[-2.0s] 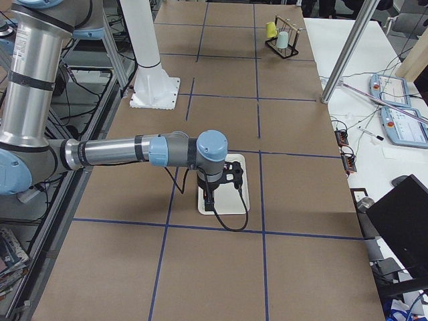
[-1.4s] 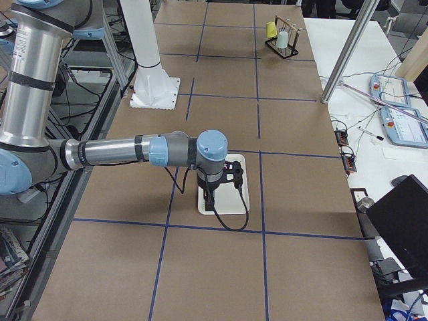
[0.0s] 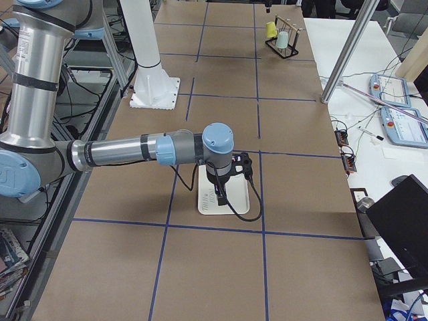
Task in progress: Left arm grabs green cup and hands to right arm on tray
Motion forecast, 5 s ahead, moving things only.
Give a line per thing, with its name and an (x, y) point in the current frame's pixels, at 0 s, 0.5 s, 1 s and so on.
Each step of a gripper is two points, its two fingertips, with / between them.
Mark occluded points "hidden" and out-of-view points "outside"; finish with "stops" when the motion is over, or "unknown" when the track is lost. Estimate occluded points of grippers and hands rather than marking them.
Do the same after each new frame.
pale green cup: (282, 40) (282, 40) (282, 40) (282, 40) (282, 40) (283, 38) (283, 36) (282, 33) (280, 30) (272, 31) (257, 36)
robot's left gripper: (269, 10)/(267, 15) (278, 20)/(277, 27) (284, 29)/(284, 36) (282, 36)/(282, 43) (282, 37)/(281, 44) (282, 36)/(282, 43) (285, 33)/(285, 38) (285, 23)/(286, 27) (280, 27)/(283, 28) (270, 34)/(275, 33) (251, 45)/(255, 43)
robot's right gripper: (217, 180)/(221, 202) (217, 180)/(221, 202) (217, 181)/(221, 202) (216, 181)/(220, 203) (216, 181)/(220, 203) (216, 181)/(220, 203) (216, 181)/(220, 203) (217, 181)/(221, 203) (224, 167)/(227, 189) (237, 136)/(236, 156) (239, 99)/(236, 118)

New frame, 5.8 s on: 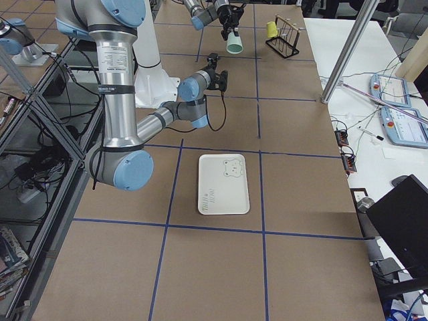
pale green cup: (234, 43) (225, 43) (217, 43) (215, 43) (212, 43) stops
robot's left gripper: (233, 46)/(237, 39) (221, 46)/(226, 37) (215, 47)/(220, 39) (209, 48)/(214, 39) stops
robot's right gripper: (219, 59)/(218, 78) (211, 46)/(211, 63) (211, 35)/(210, 53) (212, 33)/(211, 51) (212, 33)/(211, 51) (212, 32)/(211, 50) (212, 29)/(211, 46) (210, 32)/(210, 43) stops

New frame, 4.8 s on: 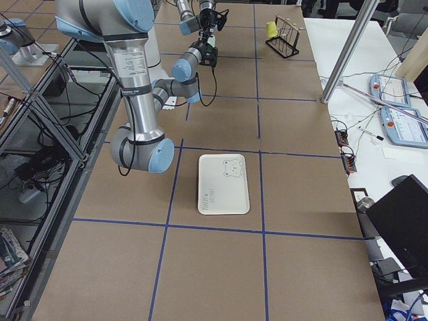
pale green cup: (210, 43) (210, 43) (210, 43) (210, 43) (211, 47) (215, 56) (229, 77) (236, 101) (240, 123) (239, 140) (234, 153)
robot's left gripper: (206, 47)/(211, 38) (206, 47)/(211, 38) (206, 47)/(211, 38) (206, 48)/(213, 35) (220, 48)/(227, 35) (246, 53)/(253, 45) (255, 44)/(259, 43) (253, 30)/(253, 34) (251, 11)/(248, 17) outside/(239, 1) outside
robot's right gripper: (209, 34)/(209, 41) (209, 34)/(209, 40) (209, 36)/(209, 38) (209, 37)/(209, 38) (209, 38)/(209, 39) (215, 50)/(215, 51) (231, 72)/(231, 73) (238, 97)/(238, 98) (239, 119)/(239, 120) (238, 135)/(238, 135) (231, 147)/(231, 148)

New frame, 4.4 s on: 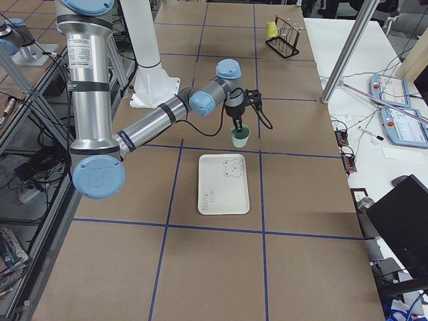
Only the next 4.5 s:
pale green cup: (240, 136) (235, 150) (231, 163) (226, 175) (225, 178) (223, 180) stops
robot's left gripper: outside/(242, 4) outside stops
robot's right gripper: (239, 131)/(239, 132) (233, 144)/(233, 144) (230, 156)/(230, 157) (227, 171)/(227, 171) (222, 174)/(222, 176) (221, 167)/(221, 178) (222, 167)/(227, 185) (212, 181)/(216, 202) (208, 182)/(211, 204) (208, 182)/(211, 203)

